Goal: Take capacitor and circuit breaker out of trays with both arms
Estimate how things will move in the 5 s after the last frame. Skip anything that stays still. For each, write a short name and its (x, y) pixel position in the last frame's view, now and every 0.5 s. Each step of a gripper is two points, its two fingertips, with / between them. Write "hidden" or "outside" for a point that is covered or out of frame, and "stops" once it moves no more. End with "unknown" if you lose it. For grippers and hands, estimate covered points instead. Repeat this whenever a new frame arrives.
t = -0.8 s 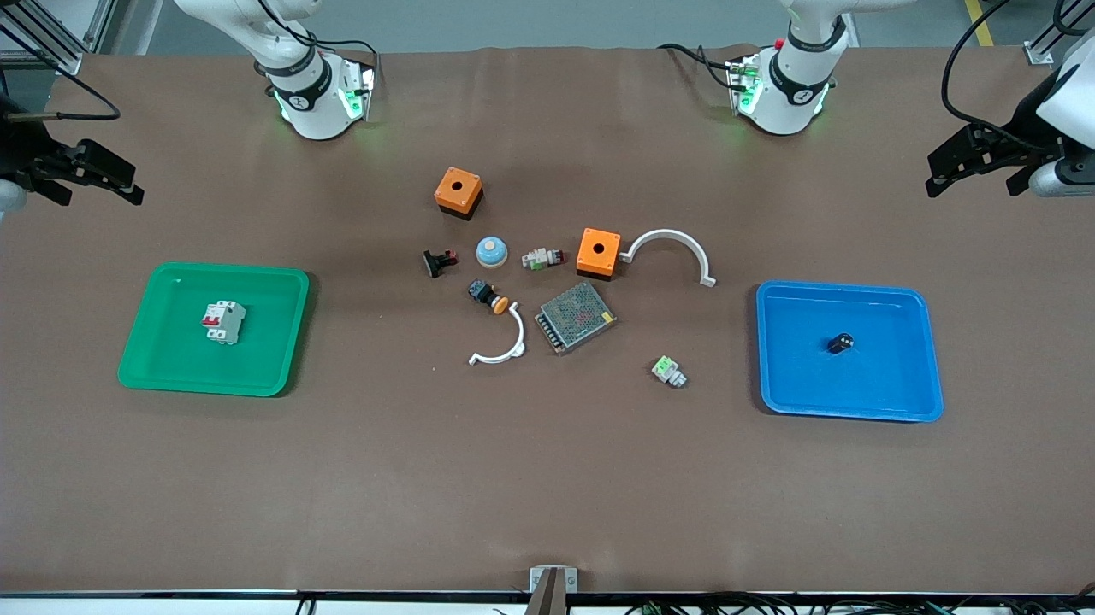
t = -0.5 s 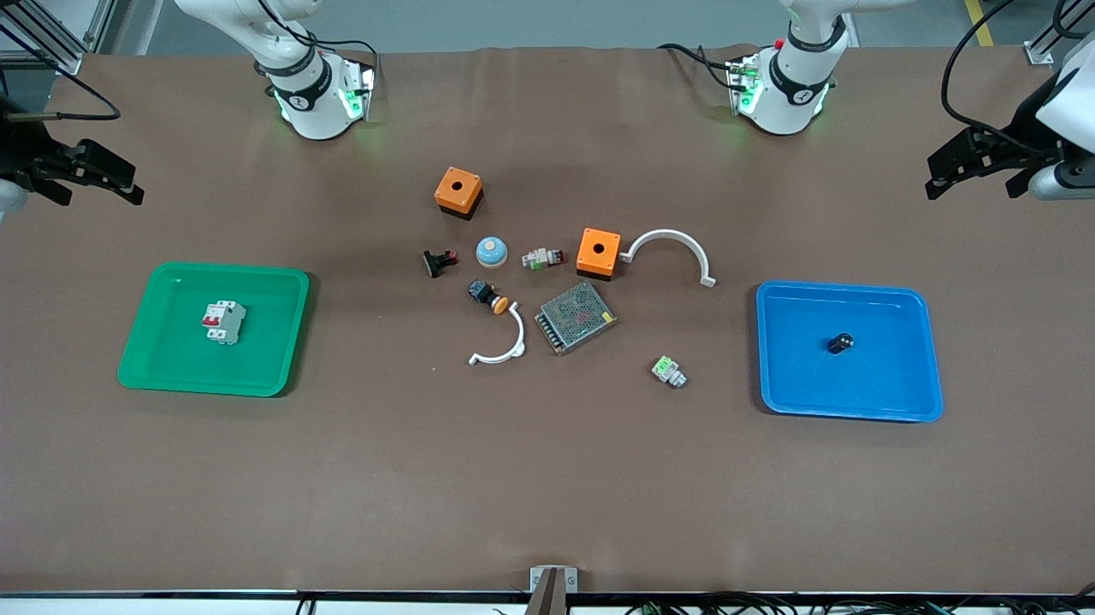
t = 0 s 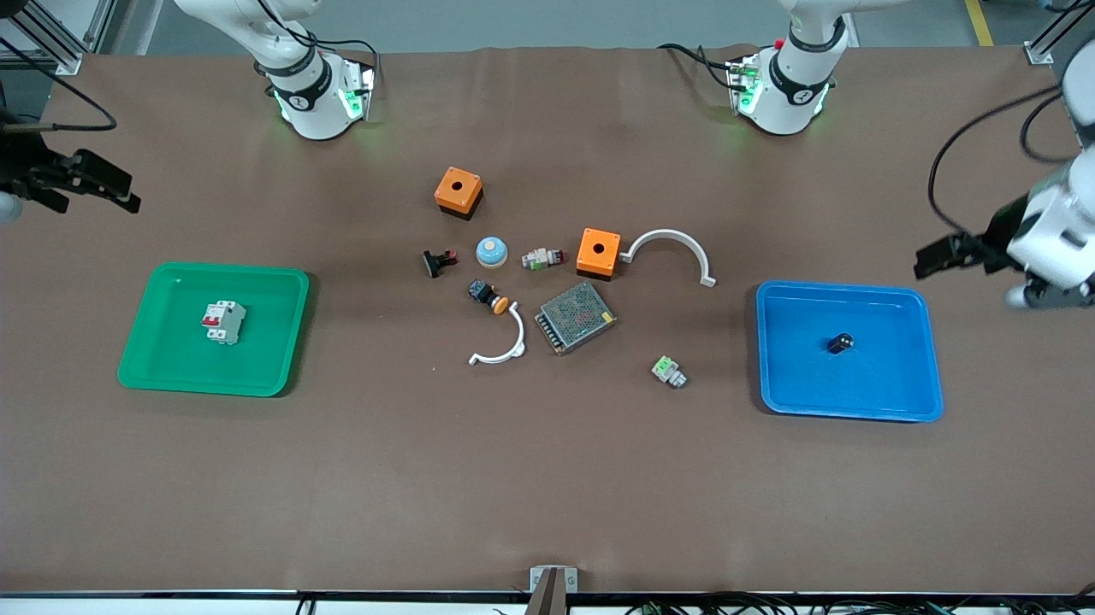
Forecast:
white and red circuit breaker: (222, 321) (222, 321) (222, 321) (222, 321) (222, 321) (222, 321) (228, 320) (271, 320) (348, 323) (425, 327) (447, 328)
small black capacitor: (840, 343) (840, 343) (840, 343) (840, 343) (840, 343) (826, 342) (778, 326) (729, 309) (701, 304) (673, 299) (667, 297)
robot's left gripper: (919, 272)/(982, 267) (865, 324)/(917, 319) (823, 344)/(865, 340) (824, 343)/(861, 340) (831, 346)/(850, 344) (831, 352)/(847, 351) (770, 331)/(787, 330) (712, 304)/(728, 300) (672, 296)/(687, 291) (662, 299)/(677, 294) (659, 316)/(693, 302)
robot's right gripper: (71, 207)/(137, 207) (91, 275)/(151, 277) (101, 321)/(154, 325) (151, 327)/(198, 330) (184, 324)/(226, 328) (201, 322)/(235, 326) (214, 324)/(231, 326) (238, 317)/(257, 318) (362, 310)/(382, 311) (428, 326)/(447, 329) (438, 327)/(456, 330)

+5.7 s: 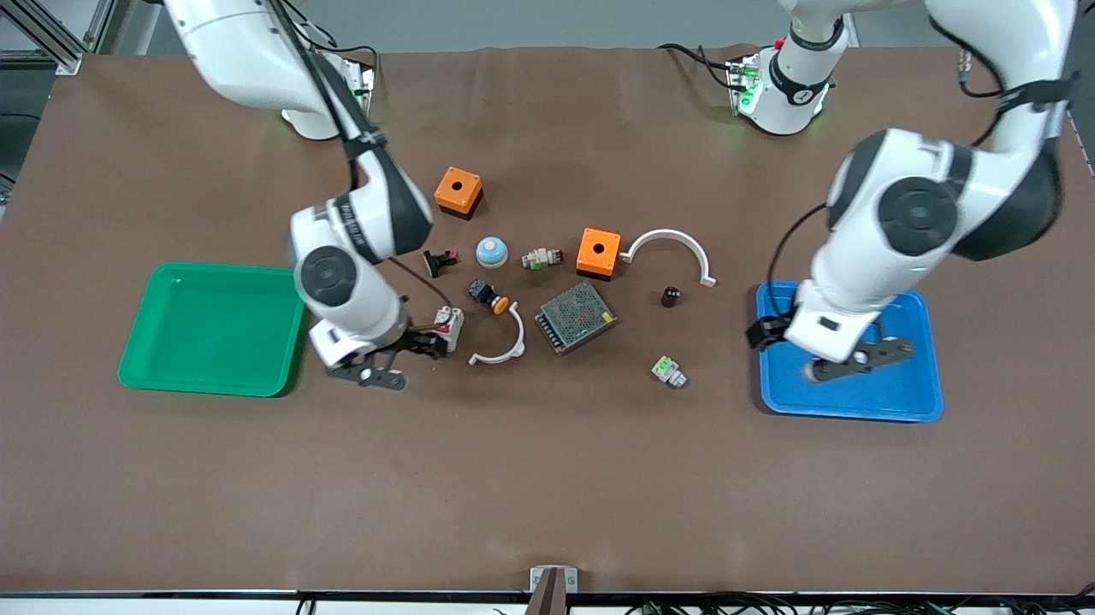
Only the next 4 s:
robot's left gripper: (762, 345)/(817, 330) (847, 316)/(915, 310) (894, 266)/(968, 263) (921, 224)/(993, 226) (922, 210)/(995, 212) (928, 208)/(1001, 208) stops
robot's right gripper: (388, 345)/(435, 354) (262, 349)/(315, 351) (132, 333)/(191, 333) (98, 331)/(159, 332) (99, 323)/(161, 324) (93, 284)/(155, 284) (100, 242)/(161, 241) (91, 220)/(153, 218) (81, 225)/(146, 224)

